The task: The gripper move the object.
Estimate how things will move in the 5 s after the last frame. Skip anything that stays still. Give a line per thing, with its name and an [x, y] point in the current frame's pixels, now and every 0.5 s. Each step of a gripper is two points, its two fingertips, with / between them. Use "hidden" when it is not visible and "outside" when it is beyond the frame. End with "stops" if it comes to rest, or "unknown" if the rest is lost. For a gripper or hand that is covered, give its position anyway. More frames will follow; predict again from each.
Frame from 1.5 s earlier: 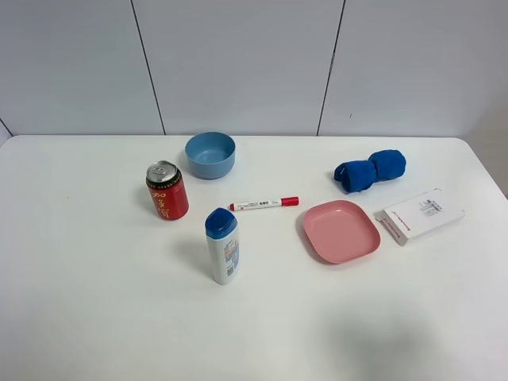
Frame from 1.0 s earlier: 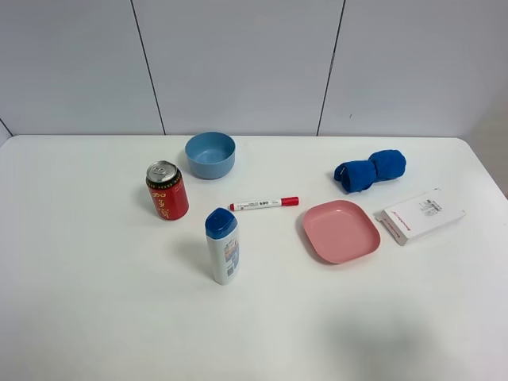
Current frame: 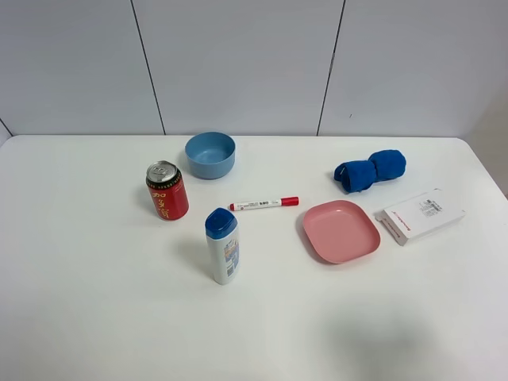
red drink can: [167, 190] [167, 190] [167, 190] [167, 190] [167, 190] [167, 190] [167, 190] [165, 189] [176, 169] [216, 169] [266, 182]
black robot gripper: outside outside outside [105, 137]/[113, 126] [134, 161]/[149, 154] [163, 185]/[183, 181] [166, 196]/[187, 194] [166, 198]/[185, 194] [176, 173]/[196, 171] [219, 176]/[234, 170] [274, 197]/[281, 184]

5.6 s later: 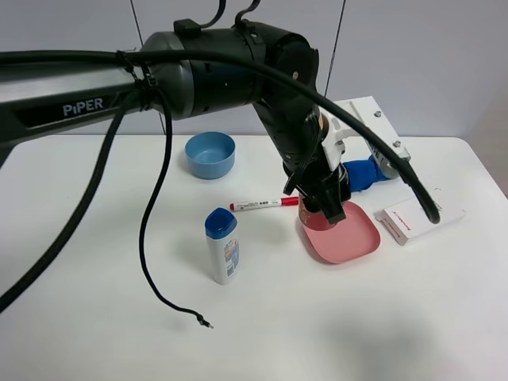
red drink can: [321, 197] [325, 207] [329, 207] [332, 199] [326, 220] [329, 219] stops
black robot gripper: [336, 221]/[333, 200] [329, 237]/[333, 214] [327, 242]/[335, 217] [330, 236]/[338, 211] [323, 252]/[332, 228] [334, 248]/[344, 229] [344, 244]/[357, 231] [351, 215]/[366, 200] [282, 95]/[301, 92] [118, 16]/[136, 23] [8, 2]/[25, 10]

